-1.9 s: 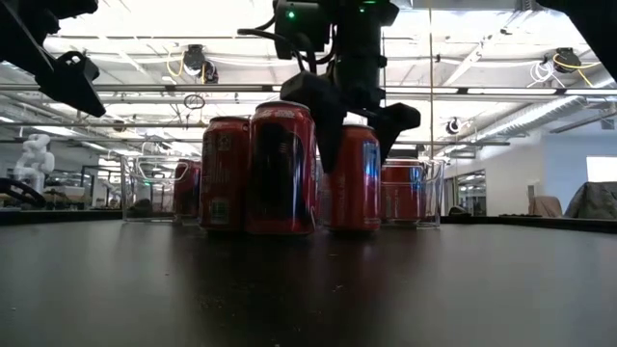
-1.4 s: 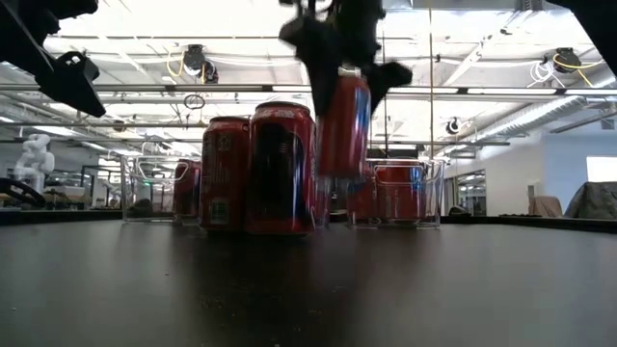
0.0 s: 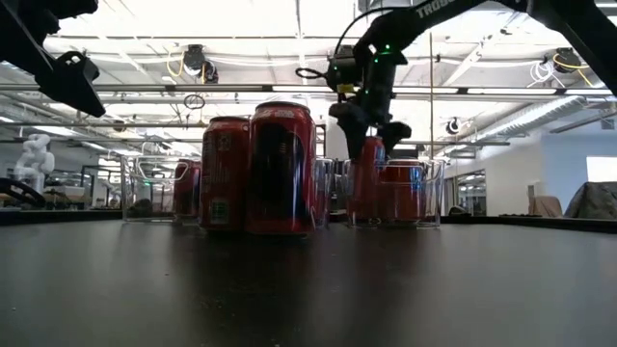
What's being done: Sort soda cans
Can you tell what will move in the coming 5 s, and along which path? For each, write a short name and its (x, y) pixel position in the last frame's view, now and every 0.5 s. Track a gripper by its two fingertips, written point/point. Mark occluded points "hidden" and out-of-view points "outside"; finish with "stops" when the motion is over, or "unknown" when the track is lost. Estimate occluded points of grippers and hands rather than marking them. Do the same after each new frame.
orange-red soda can: (365, 173) (363, 186) (362, 192) stops
robot's left gripper: (101, 114)/(48, 72) (101, 115)/(47, 72) (101, 114)/(47, 72) (101, 115)/(47, 72) (101, 114)/(47, 72) (33, 112)/outside (33, 111)/outside (33, 111)/outside (33, 111)/outside (33, 111)/outside (53, 108)/outside
robot's right gripper: (352, 163)/(373, 168) (351, 183)/(372, 186) (350, 183)/(369, 186) (344, 170)/(369, 176) (349, 97)/(375, 109) (336, 19)/(373, 43) outside outside outside/(562, 77) (547, 41)/(561, 114) outside/(550, 92)

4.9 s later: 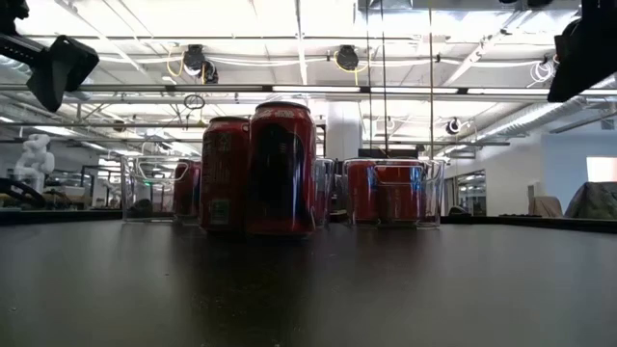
red cola can: (228, 176) (228, 176) (228, 176) (228, 176) (228, 176) (228, 176) (223, 175) (213, 159) (193, 103) (184, 112) (176, 158)
robot's left gripper: (53, 108)/outside (49, 98)/outside (116, 47)/outside (220, 28)/outside (253, 83)/(227, 46) (255, 140)/(225, 123) (245, 158)/(218, 147) (232, 152)/(214, 139) (190, 80)/(189, 61) (178, 105)/(190, 97) (169, 147)/(185, 141)
robot's right gripper: (533, 9)/(554, 100) outside/(540, 76) outside/(539, 78) outside/(530, 78) outside/(514, 78) outside/(514, 78) outside/(514, 78) outside/(515, 78) outside/(513, 78) outside/(507, 78) outside/(507, 78)

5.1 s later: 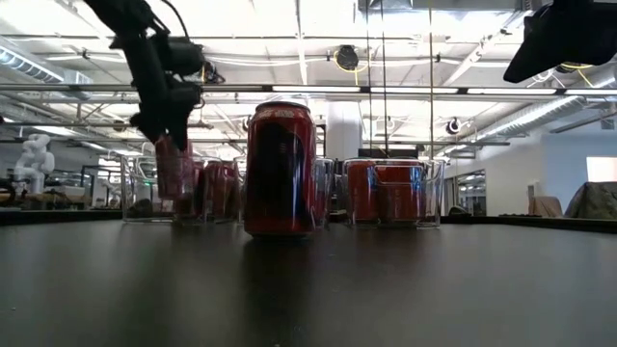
red cola can: (174, 167) (172, 189) stops
robot's left gripper: (167, 155)/(183, 149) (164, 174)/(180, 173) (164, 173)/(181, 173) (162, 174)/(179, 173) (162, 169)/(181, 168) (166, 122)/(185, 111) (201, 63)/(205, 23) (264, 56)/(254, 10) (283, 108)/(270, 74) (284, 139)/(275, 119) (297, 148)/(291, 131)

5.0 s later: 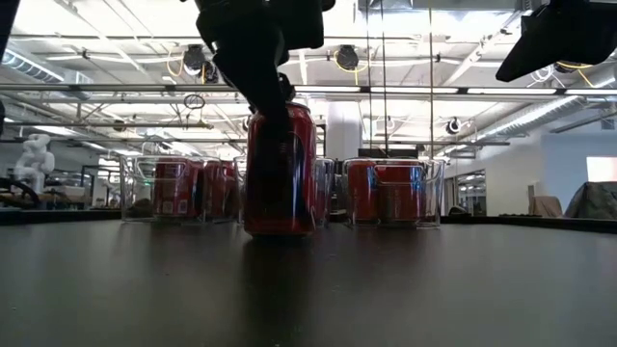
red cola can with black graphic: (281, 170) (281, 170) (278, 96) (222, 83) (203, 136) (205, 173) (205, 182) (206, 184) stops
robot's left gripper: (297, 148)/(291, 131) (297, 146)/(293, 132) (283, 85)/(291, 62) (211, 63)/(229, 51) (200, 125)/(222, 119) (196, 159)/(221, 155) (202, 165)/(227, 162) (202, 166)/(230, 161) (202, 122)/(228, 112) (153, 79)/(152, 47) (171, 83)/(128, 39)
robot's right gripper: outside/(499, 77) outside/(498, 77) outside/(497, 78) outside/(490, 80) outside/(488, 80) outside/(489, 80) outside/(489, 80) outside/(490, 80) outside/(490, 80) (488, 2)/(475, 77) (462, 21)/(455, 82)

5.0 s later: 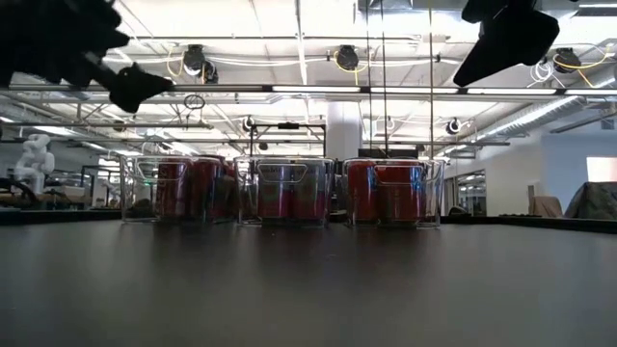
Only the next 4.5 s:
robot's left gripper: (171, 83)/(128, 39) (159, 92)/(109, 60) (154, 79)/(103, 48) (150, 77)/(94, 36) stops
robot's right gripper: (462, 21)/(455, 82) (462, 22)/(455, 83) (462, 21)/(455, 83) (430, 44)/(432, 90) (386, 127)/(390, 144) (402, 124)/(395, 153) (466, 118)/(441, 150) (506, 86)/(470, 122) (485, 83)/(466, 112) (485, 86)/(466, 115)

